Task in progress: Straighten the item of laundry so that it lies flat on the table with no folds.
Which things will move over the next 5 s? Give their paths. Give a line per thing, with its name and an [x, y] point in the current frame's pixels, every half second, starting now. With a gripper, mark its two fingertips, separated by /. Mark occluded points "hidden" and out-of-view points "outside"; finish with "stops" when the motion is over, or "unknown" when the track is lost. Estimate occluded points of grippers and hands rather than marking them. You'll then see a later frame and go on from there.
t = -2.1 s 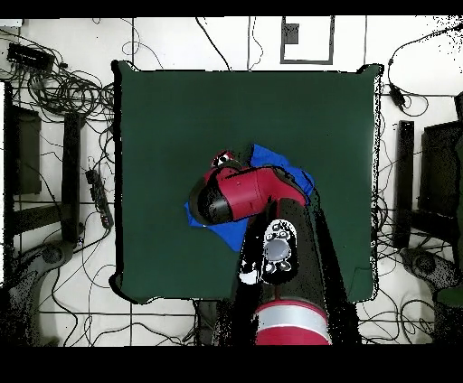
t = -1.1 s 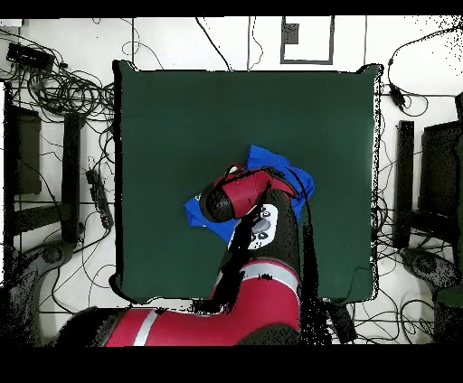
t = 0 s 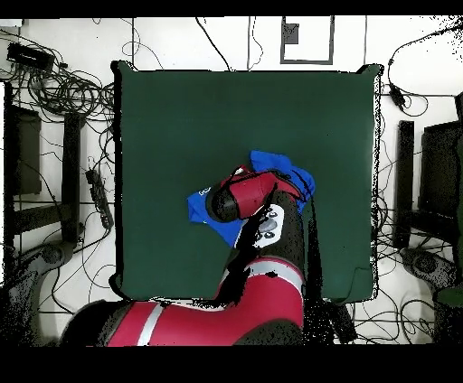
blue T-shirt: [258, 202] [257, 186] [254, 170] [252, 167] stops
gripper: [260, 174]/[260, 174] [258, 160]/[258, 160] [256, 141]/[256, 141] [242, 138]/[252, 149] [226, 136]/[236, 147] [227, 141]/[237, 152] [224, 149]/[234, 160] [214, 161]/[224, 172] [230, 177]/[239, 188] [256, 188]/[264, 200] [259, 197]/[268, 208]

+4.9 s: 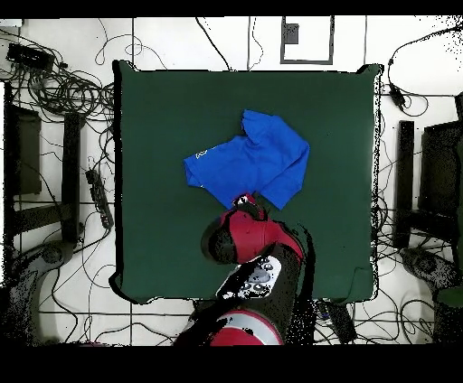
gripper: [260, 194]/[268, 205] [261, 208]/[269, 218] [263, 208]/[272, 218] [266, 208]/[275, 218] [290, 215]/[298, 226] [299, 218]/[306, 230] [290, 213]/[298, 225] [289, 202]/[297, 213] [287, 196]/[295, 207] [281, 197]/[289, 208] [273, 199]/[281, 210]

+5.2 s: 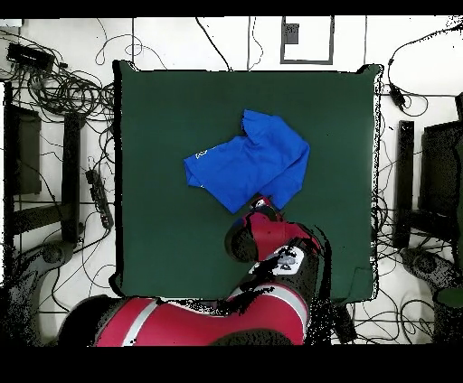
blue T-shirt: [252, 164] [252, 164] [253, 164] [253, 164] [254, 164] [254, 164] [257, 166] [263, 172] [270, 182] [272, 188] [272, 193]
gripper: [274, 198]/[282, 209] [276, 197]/[284, 207] [280, 197]/[288, 208] [284, 201]/[289, 206] [290, 204]/[290, 204] [299, 202]/[299, 202] [309, 202]/[309, 202] [312, 215]/[312, 215] [307, 234]/[307, 234] [292, 244]/[292, 244] [276, 252]/[276, 252]

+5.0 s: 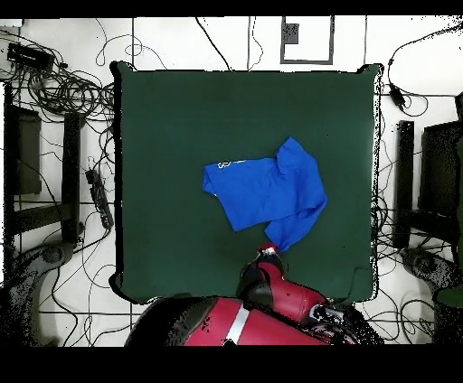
blue T-shirt: [272, 192] [273, 199] [276, 208] [278, 212] stops
gripper: [278, 250]/[278, 250] [278, 264]/[278, 264] [295, 271]/[295, 271] [297, 268]/[300, 281] [295, 265]/[299, 278] [300, 266]/[304, 280] [301, 248]/[305, 263] [290, 221]/[296, 235] [283, 187]/[290, 201] [268, 158]/[273, 173] [249, 140]/[253, 155]

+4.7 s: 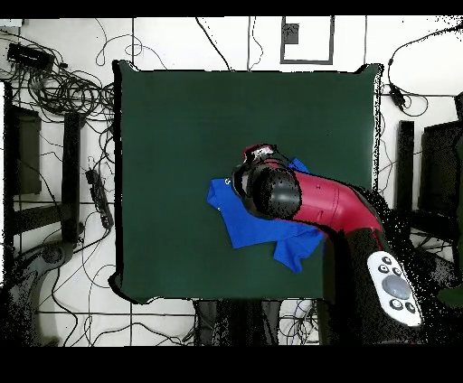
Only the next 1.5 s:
gripper: [261, 151]/[265, 166] [242, 137]/[247, 152] [210, 154]/[217, 170] [201, 161]/[203, 177]

